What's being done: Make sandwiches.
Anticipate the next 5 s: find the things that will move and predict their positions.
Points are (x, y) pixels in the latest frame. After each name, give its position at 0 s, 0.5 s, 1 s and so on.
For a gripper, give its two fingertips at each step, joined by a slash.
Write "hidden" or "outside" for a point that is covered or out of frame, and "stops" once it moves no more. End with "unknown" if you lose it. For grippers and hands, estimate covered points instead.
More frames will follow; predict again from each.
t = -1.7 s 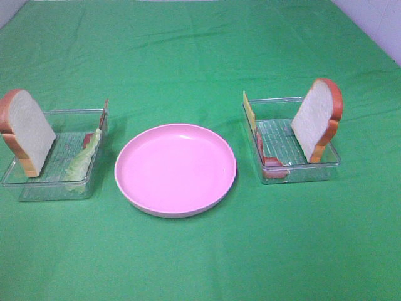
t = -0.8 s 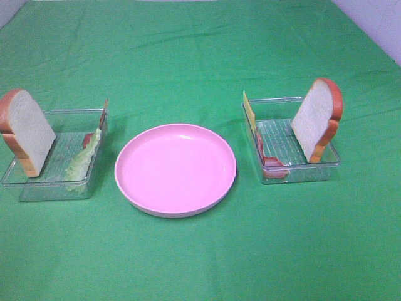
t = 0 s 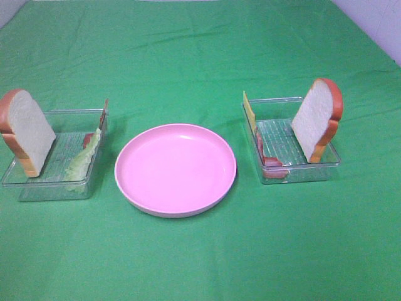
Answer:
white bread slice: (26, 133) (26, 133) (26, 133) (26, 133) (26, 131) (21, 113) (22, 82) (74, 50) (166, 99) (183, 144) (190, 153)
left gripper: outside outside outside (0, 93)/(18, 94) (0, 116)/(34, 116) (0, 98)/(20, 98) (0, 86)/(9, 85) outside (146, 87)/(158, 82) (166, 133)/(177, 128) (173, 142)/(184, 137)

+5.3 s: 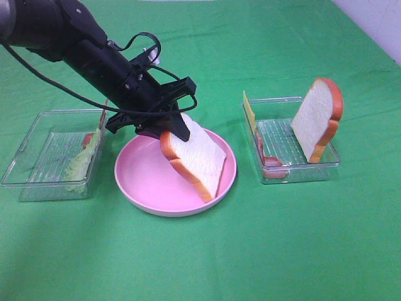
white bread slice: (194, 157) (184, 165) (179, 171) stops
green lettuce leaf: (83, 161) (83, 161) (83, 161) (83, 161) (83, 161) (83, 161) (82, 161) (85, 152) (120, 141) (196, 139) (197, 157)
left gripper: (176, 145)/(187, 140) (151, 133)/(183, 128) (124, 128)/(169, 124) (93, 133)/(139, 134) (63, 138)/(110, 144) (71, 146)/(106, 150) (88, 151)/(104, 153) (92, 144)/(97, 146) (119, 132)/(123, 133) (189, 125)/(194, 124) (192, 144)/(196, 144)

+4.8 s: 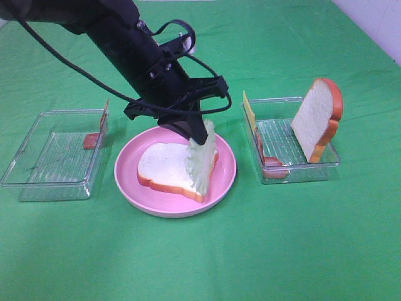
green lettuce leaf: (201, 157) (191, 157) (183, 159) (180, 162) stops
straight bacon strip: (98, 129) (98, 129) (98, 129) (98, 129) (98, 129) (98, 129) (98, 129) (98, 129) (134, 114) (182, 114) (204, 143)
left gripper: (199, 144)/(204, 144) (180, 144)/(184, 144) (161, 140)/(179, 141) (131, 126)/(175, 128) (82, 99)/(130, 101) (77, 98)/(115, 99) (88, 106)/(110, 107) (98, 114)/(105, 115) (126, 99)/(130, 98) (166, 98)/(171, 97) (191, 127)/(195, 126)

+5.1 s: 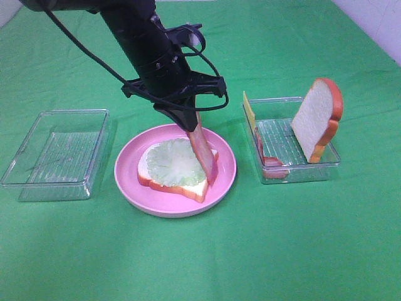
straight bacon strip: (202, 148) (177, 151) (169, 158) stops
left gripper: (189, 132)/(193, 131) (155, 132)/(167, 134) (135, 122)/(174, 128) (116, 70)/(162, 83) (60, 9)/(105, 15) outside outside outside outside outside outside
right gripper: outside outside outside outside outside outside outside outside (382, 103)/(400, 107) (330, 94)/(362, 95) (266, 101)/(307, 99)

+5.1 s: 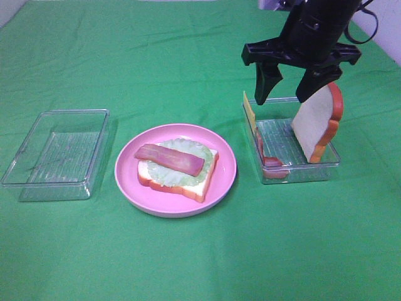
wavy bacon strip: (269, 159) (269, 159) (273, 157) (272, 140) (270, 87) (215, 83) (143, 130) (136, 155) (161, 163) (165, 164) (165, 164)
right gripper: (259, 105)/(301, 102) (255, 141)/(285, 137) (263, 145)/(268, 142) (264, 131)/(269, 129) (263, 74)/(267, 73) (206, 67)/(211, 67) (133, 115)/(137, 116) (130, 137)/(138, 137) (161, 136)/(178, 134) (177, 116)/(216, 110) (204, 102)/(243, 96)

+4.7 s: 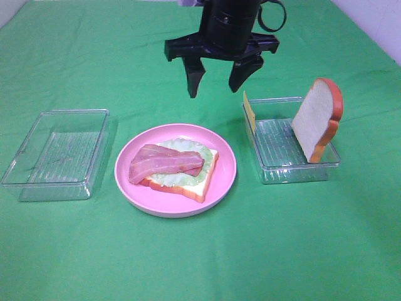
yellow cheese slice: (249, 114) (249, 114) (249, 114) (250, 114) (251, 113) (243, 105) (204, 121) (164, 136) (152, 148) (163, 159) (165, 162)
right gripper: (192, 98)/(234, 92) (215, 105)/(251, 100) (233, 112)/(262, 108) (240, 115)/(256, 112) (247, 107)/(251, 106) (240, 93)/(244, 92) (200, 108)/(204, 107) (160, 122)/(165, 123) (154, 134)/(159, 134) (172, 141)/(186, 140) (193, 121)/(226, 114)

